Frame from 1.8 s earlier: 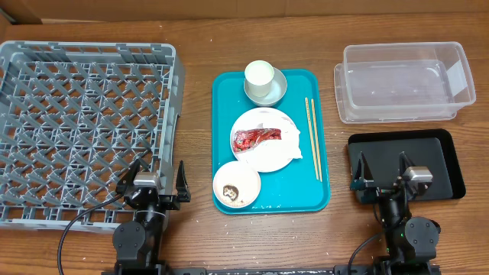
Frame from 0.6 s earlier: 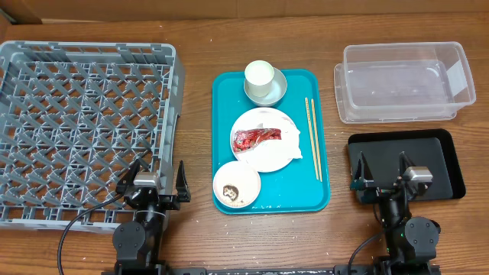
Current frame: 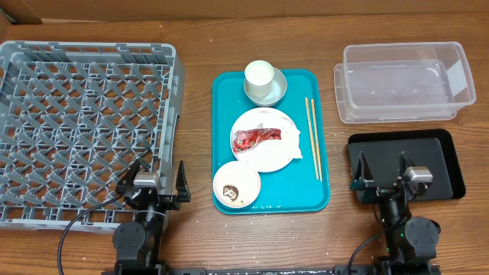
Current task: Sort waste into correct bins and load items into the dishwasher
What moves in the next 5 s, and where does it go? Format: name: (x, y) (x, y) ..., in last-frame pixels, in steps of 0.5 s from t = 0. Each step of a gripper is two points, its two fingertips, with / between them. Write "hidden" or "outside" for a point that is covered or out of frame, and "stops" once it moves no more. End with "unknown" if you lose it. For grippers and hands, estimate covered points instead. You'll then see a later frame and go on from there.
robot's left gripper: (140, 161)/(181, 162) (132, 149)/(182, 161) (150, 77)/(195, 99) (214, 66)/(242, 78) (257, 68)/(291, 94) (280, 105)/(296, 116) (253, 118)/(271, 129) (220, 93)/(246, 101) (115, 78)/(151, 63) (98, 83)/(132, 63) (98, 81)/(132, 61)
robot's right gripper: (361, 153)/(400, 153) (361, 153)/(400, 153) (361, 153)/(400, 153) (361, 153)/(400, 153) (361, 153)/(400, 153) (361, 153)/(400, 153) (361, 153)/(400, 153) (361, 153)/(400, 153) (361, 153)/(400, 153) (368, 149)/(407, 142) (364, 120)/(407, 99)

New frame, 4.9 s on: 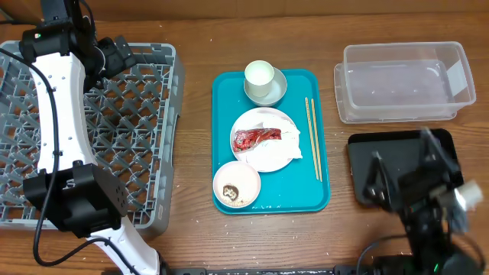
red foil wrapper: (256, 139) (256, 139) (256, 139) (256, 139) (253, 137) (315, 89) (383, 49) (406, 82) stops
robot's right gripper: (376, 146)/(422, 123) (307, 70)/(326, 61) (266, 132)/(293, 128) (260, 136)/(284, 123) (272, 130)/(273, 130) (286, 82)/(286, 82) (414, 75)/(414, 75) (397, 64)/(415, 89) (296, 86)/(321, 90) (269, 139)/(288, 135) (271, 144)/(293, 144)

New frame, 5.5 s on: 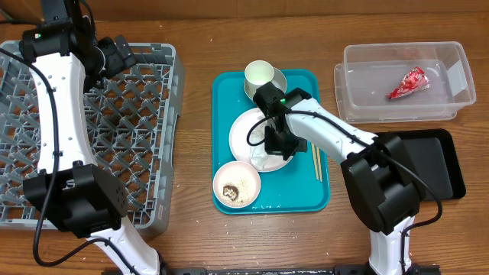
red foil wrapper: (409, 83) (409, 85) (409, 86) (412, 86) (413, 86) (413, 86) (413, 86) (412, 90) hidden hidden (424, 87)
large white napkin: (270, 148) (331, 105) (379, 73) (374, 86) (371, 91) stops
small white napkin: (272, 126) (272, 126) (272, 126) (272, 126) hidden hidden (267, 93) (368, 85) (393, 84) (394, 84) (400, 84)
robot's left gripper: (98, 81)/(132, 61) (98, 81)/(132, 61) (98, 81)/(132, 61) (98, 81)/(132, 61) (98, 81)/(132, 61) (98, 81)/(132, 61) (99, 81)/(133, 61) (98, 81)/(132, 61) (98, 81)/(132, 61) (98, 81)/(132, 61) (132, 52)/(157, 30)
robot's right gripper: (284, 153)/(284, 153) (322, 102)/(322, 102) (415, 52)/(428, 63) (348, 53)/(375, 64) (261, 120)/(287, 113) (266, 129)/(280, 123) (284, 107)/(285, 107) (391, 37)/(421, 53) (334, 30)/(365, 42) (322, 21)/(356, 34) (427, 19)/(457, 47)

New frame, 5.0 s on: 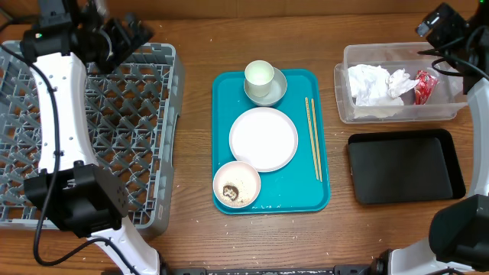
white cup: (259, 78) (259, 78) (259, 78) hidden hidden hidden hidden hidden (139, 77) (130, 86) (116, 101)
robot's left gripper: (132, 52)/(157, 30) (238, 42)/(275, 47) (265, 65)/(289, 78) (268, 77)/(280, 83) (270, 82)/(281, 87) (267, 83)/(276, 87) (272, 75)/(272, 75) (175, 35)/(175, 35) (130, 61)/(130, 61) (124, 73)/(124, 73) (108, 90)/(108, 84)

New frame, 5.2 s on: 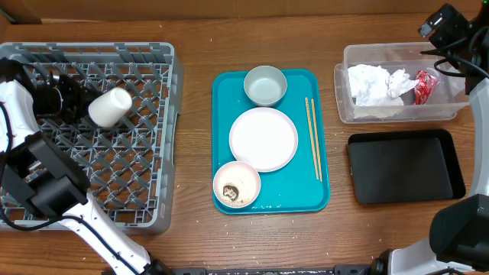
white cup: (110, 107) (107, 113) (109, 118) (110, 118) (110, 118) (108, 119) (105, 121) stops
robot's left gripper: (103, 99)/(105, 93) (77, 110)/(80, 103) (97, 92)/(97, 92) (123, 89)/(123, 89) (114, 98)/(114, 98) (109, 101)/(109, 101) (98, 119)/(98, 119) (89, 78)/(90, 78) (243, 51)/(263, 56) (289, 88)/(304, 100) (275, 87)/(287, 95)

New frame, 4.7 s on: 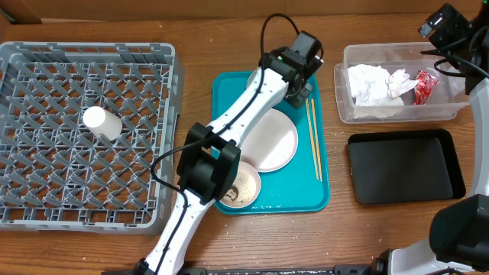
pale grey bowl: (265, 86) (265, 86) (265, 86) (264, 85) (183, 51) (104, 47) (76, 66) (71, 70) (66, 75) (63, 76) (62, 73)
robot's left gripper: (284, 86)/(297, 95) (277, 89)/(288, 96) (280, 94)/(284, 96) (282, 95)/(282, 95) (225, 27)/(226, 27) (85, 32)/(85, 32) (73, 47)/(73, 47) (69, 51)/(69, 51) (52, 64)/(52, 63) (52, 61)/(52, 61) (56, 65)/(56, 65)

